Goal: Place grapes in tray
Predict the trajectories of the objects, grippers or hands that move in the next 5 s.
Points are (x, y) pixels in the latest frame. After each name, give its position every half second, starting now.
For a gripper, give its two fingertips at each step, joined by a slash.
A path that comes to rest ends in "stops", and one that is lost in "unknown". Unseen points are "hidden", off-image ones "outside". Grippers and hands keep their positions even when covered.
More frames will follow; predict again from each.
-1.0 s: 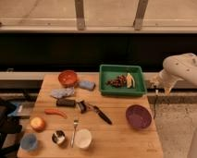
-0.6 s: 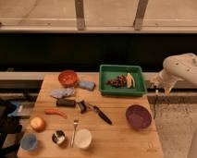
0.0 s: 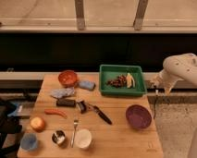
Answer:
robot's right gripper: (154, 81)/(170, 93) (154, 81)/(170, 93) (156, 82)/(172, 94) (158, 83)/(174, 95) (140, 80)/(156, 90) (119, 75)/(134, 82) (119, 75)/(134, 82) (114, 74)/(128, 81) (113, 78)/(126, 85) (114, 80)/(126, 88) (115, 81)/(122, 86)

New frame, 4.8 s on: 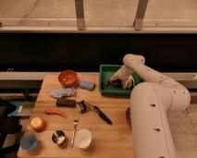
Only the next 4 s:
bunch of red grapes: (117, 82) (115, 83) (116, 79) (117, 76) (118, 73) (120, 70) (117, 74) (114, 80) (114, 80)
robot's right gripper: (113, 80)/(124, 87) (117, 83)/(119, 84) (119, 80)/(120, 80) (121, 70)/(122, 71) (126, 62)/(127, 63) (126, 66)/(127, 67) (122, 72)/(123, 72) (117, 76)/(121, 79) (113, 75)/(125, 83)

